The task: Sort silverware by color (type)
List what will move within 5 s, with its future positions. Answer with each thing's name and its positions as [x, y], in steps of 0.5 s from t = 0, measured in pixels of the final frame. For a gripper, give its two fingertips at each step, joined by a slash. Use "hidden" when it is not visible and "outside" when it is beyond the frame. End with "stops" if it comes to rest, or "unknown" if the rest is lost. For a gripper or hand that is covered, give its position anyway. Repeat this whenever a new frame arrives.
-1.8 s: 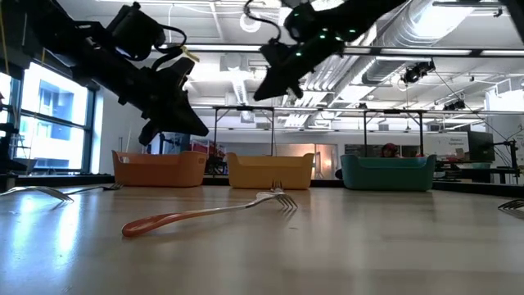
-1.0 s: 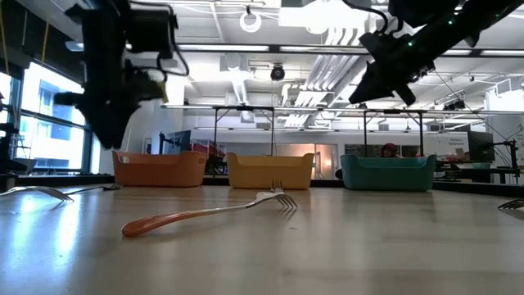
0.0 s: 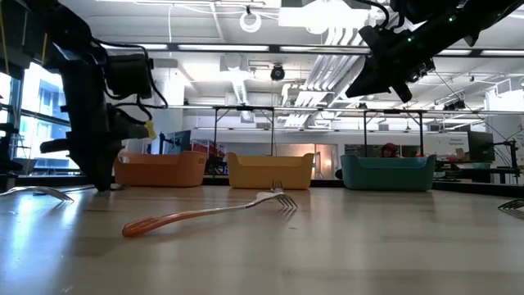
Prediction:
silver metal fork: [85, 189] [200, 93] [244, 21] [253, 16] [262, 11] [280, 20] [342, 77] [383, 134] hidden hidden hidden
robot's left gripper: [101, 192]/[101, 192] [218, 69]/[218, 69] [248, 15]/[248, 15] outside outside outside [261, 24]/[261, 11] [261, 26]/[261, 13] [261, 32]/[261, 19] [255, 59]/[258, 46] [245, 112]/[253, 103]
robot's right gripper: [347, 95]/[347, 95] [325, 57]/[325, 57] [282, 5]/[282, 22] outside/[257, 4] outside outside [353, 93]/[353, 93] [384, 147]/[384, 147] [386, 164]/[386, 164] [393, 170]/[393, 170] [394, 176]/[395, 175]

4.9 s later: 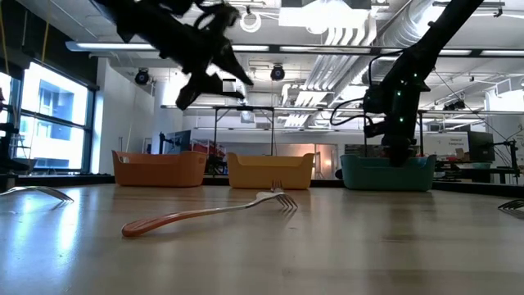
white-handled fork: [270, 193] [270, 193] [270, 193] [267, 193] [249, 193] [219, 193] [195, 138] [165, 131] [156, 146] hidden hidden
robot's left gripper: [246, 97]/[253, 86] [257, 155]/[268, 150] [265, 185]/[283, 180] [259, 202]/[276, 200] [248, 209]/[252, 209] [236, 194]/[236, 194] [214, 132]/[214, 132] [167, 120]/[167, 120] [167, 147]/[167, 147] [176, 120]/[176, 120] [198, 91]/[198, 91]
robot's right gripper: [394, 176]/[395, 175] [388, 155]/[391, 154] [385, 97]/[389, 98] [390, 90]/[394, 91] [388, 89]/[392, 90] [383, 85]/[386, 86] [383, 84]/[387, 86] [380, 81]/[385, 84] [373, 76]/[377, 80] [362, 66]/[365, 70] [361, 65]/[363, 69]

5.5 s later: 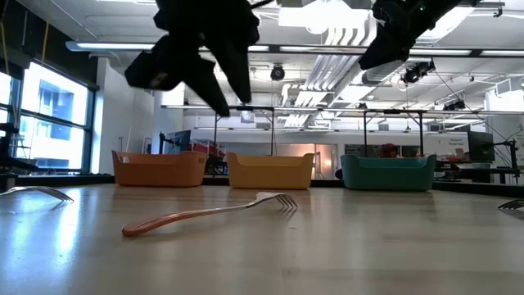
orange-handled fork: [208, 213] [208, 213] [240, 217] [272, 221] [284, 209] [267, 173] [249, 137] [244, 128] [248, 137] hidden hidden
robot's left gripper: [230, 116]/[246, 104] [233, 190]/[264, 182] [249, 207]/[280, 201] [281, 197]/[316, 185] [285, 212]/[318, 200] [292, 216]/[294, 216] [268, 157]/[268, 156] [252, 126]/[252, 126] [268, 132]/[268, 132] [280, 146]/[280, 146] [283, 150]/[284, 150]
robot's right gripper: [360, 65]/[362, 68] [360, 63]/[362, 67] [364, 64]/[365, 68] [364, 64]/[365, 68] [364, 64]/[365, 67] [363, 63]/[364, 67] [363, 63]/[364, 67] [353, 71]/[352, 72] [338, 83]/[338, 83] [339, 85]/[339, 85] [341, 87]/[341, 87]

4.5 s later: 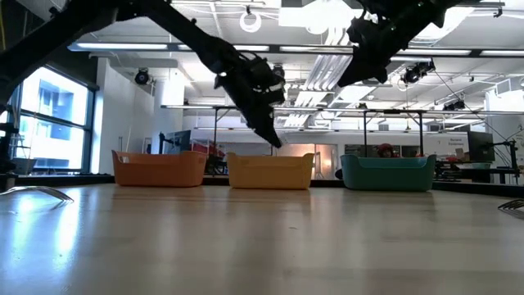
white-handled fork: [33, 192] [33, 192] [33, 192] [33, 192] [33, 192] [33, 192] [33, 192] [35, 192] [59, 184] [116, 144] [136, 150]
robot's left gripper: [280, 146]/[280, 146] [283, 150]/[284, 150] [275, 136]/[276, 136] [260, 118]/[260, 118] [253, 126]/[253, 126] [154, 125]/[154, 125] [15, 139]/[34, 137] [5, 195]/[32, 199] [38, 203]/[39, 204] [153, 137]/[154, 137] [167, 126]/[167, 126]

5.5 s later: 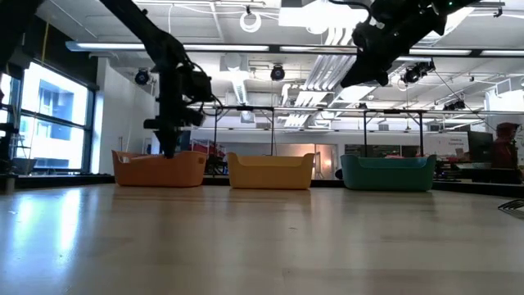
silver metal fork: [513, 204] [513, 204] [513, 204] [513, 204] [513, 204] [513, 204] [513, 204] [512, 205] [473, 203] [426, 201] [375, 201]
robot's left gripper: [170, 156]/[169, 157] [176, 161]/[174, 162] [194, 126]/[194, 126] [195, 119]/[195, 119] [178, 120]/[178, 120] [172, 123]/[172, 123] [173, 122]/[173, 122] [173, 124]/[173, 124] [174, 124]/[174, 124] [175, 126]/[175, 126] [174, 130]/[174, 130]
robot's right gripper: [342, 85]/[342, 85] [338, 84]/[338, 84] [338, 82]/[338, 82] [337, 79]/[337, 79] [421, 93]/[421, 93] outside outside [518, 214]/outside [487, 212]/[496, 212] [349, 165]/[349, 166] [329, 122]/[331, 123]

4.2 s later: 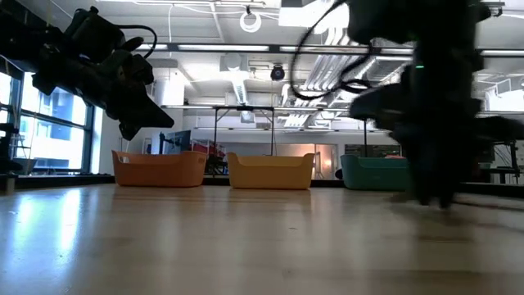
silver metal fork: [457, 202] [405, 201] [354, 200] [330, 200] [329, 200] [323, 195] [308, 182] [342, 139] [410, 111] [416, 143] hidden
robot's left gripper: [174, 124]/[174, 124] [175, 127]/[175, 127] [173, 133]/[173, 133] [167, 140]/[167, 140] [166, 141]/[166, 141] [166, 141]/[166, 141] [167, 140]/[167, 140] [175, 100]/[175, 100] [170, 91]/[170, 91] [166, 84]/[166, 84] [164, 97]/[164, 97]
robot's right gripper: [430, 203]/[437, 204] [339, 140]/[339, 140] [332, 134]/[339, 139] [340, 179]/[355, 191] [326, 182]/[339, 196] [329, 194]/[334, 200] [316, 168]/[316, 169] [353, 105]/[353, 105] [418, 94]/[418, 94] [416, 136]/[416, 136] [412, 134]/[423, 140]

